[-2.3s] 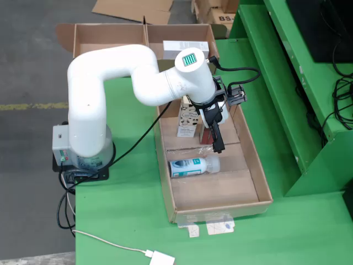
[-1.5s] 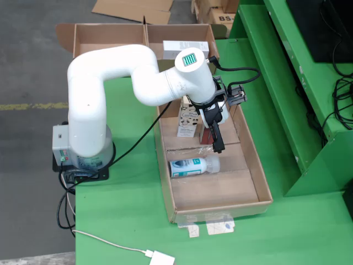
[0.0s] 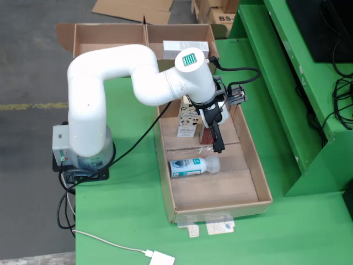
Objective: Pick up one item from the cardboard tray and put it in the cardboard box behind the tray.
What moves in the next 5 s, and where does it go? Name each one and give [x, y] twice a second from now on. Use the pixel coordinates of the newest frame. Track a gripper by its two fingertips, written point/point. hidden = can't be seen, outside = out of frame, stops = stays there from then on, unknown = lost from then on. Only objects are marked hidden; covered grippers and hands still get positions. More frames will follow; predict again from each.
black two-finger gripper: [219, 152]/[212, 116] [219, 152]/[212, 116] [219, 152]/[212, 116] [219, 152]/[212, 117] [218, 153]/[211, 118] [216, 156]/[210, 121] [215, 159]/[209, 124] [214, 162]/[208, 127] [211, 167]/[206, 132] [208, 172]/[204, 137] [207, 176]/[202, 141]

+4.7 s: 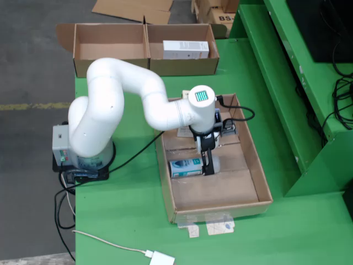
black two-finger gripper: [207, 174]/[202, 139] [206, 177]/[202, 142] [206, 181]/[202, 146] [205, 183]/[201, 148] [204, 185]/[201, 150] [204, 188]/[200, 153] [204, 189]/[201, 153] [206, 188]/[202, 153] [209, 187]/[205, 152] stops

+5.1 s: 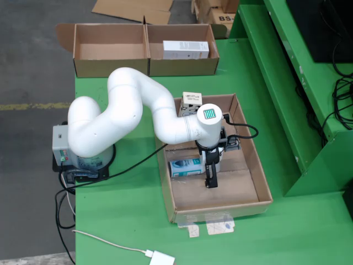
white and teal bottle: [195, 166] [195, 166] [196, 167] [197, 168] [197, 167] [197, 167] [197, 167] [195, 163] [202, 151] [209, 138] [208, 133]
black two-finger gripper: [210, 187]/[206, 152] [210, 186]/[206, 153] [210, 184]/[207, 155] [211, 180]/[208, 160] [211, 179]/[208, 160] [211, 179]/[208, 160] [211, 179]/[208, 160] [208, 175]/[207, 156] [220, 161]/[215, 142] [227, 147]/[221, 129] [226, 142]/[220, 124]

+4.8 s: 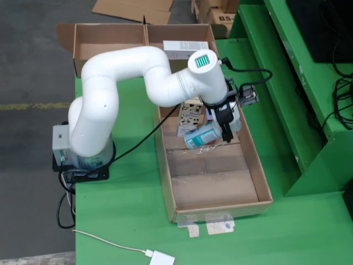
white and teal bottle: [209, 133] [206, 133] [206, 124] [209, 103] [206, 75] [194, 61] [184, 46] [176, 25] [156, 10] [126, 6] [96, 11]
black two-finger gripper: [227, 141]/[221, 124] [224, 142]/[219, 124] [225, 133]/[220, 115] [230, 108]/[221, 92] [230, 74]/[216, 60] [218, 57]/[201, 44] [205, 38]/[187, 28] [191, 15]/[172, 7] outside outside outside

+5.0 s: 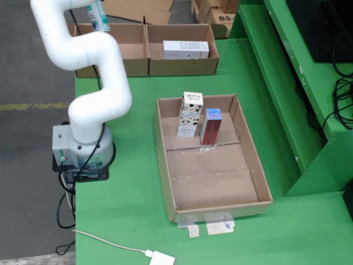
white and teal bottle: [96, 11] [107, 14] [117, 19] [125, 19] [132, 19] [133, 19] [133, 19] [133, 19] [133, 19] [127, 19] [121, 19]
black two-finger gripper: outside [113, 1]/[96, 11] [120, 5]/[103, 14] [130, 6]/[111, 12] [139, 6]/[120, 11] [141, 6]/[122, 10] [141, 6]/[122, 10] [141, 6]/[122, 10] [141, 6]/[122, 10] [135, 6]/[116, 10] [130, 7]/[111, 9]

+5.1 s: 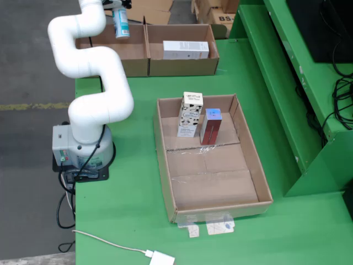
white and teal bottle: [120, 19] [105, 19] [91, 25] [77, 28] [79, 37] [88, 41] [98, 54] [115, 51] [135, 35] [139, 22] [138, 17]
black two-finger gripper: [129, 7]/[110, 9] [115, 7]/[95, 8] [102, 15]/[82, 13] [89, 22]/[69, 19] [91, 32]/[70, 30] [99, 34]/[78, 34] [110, 46]/[88, 47] [124, 45]/[103, 47] [141, 27]/[122, 33] [145, 11]/[127, 17] [146, 5]/[127, 12]

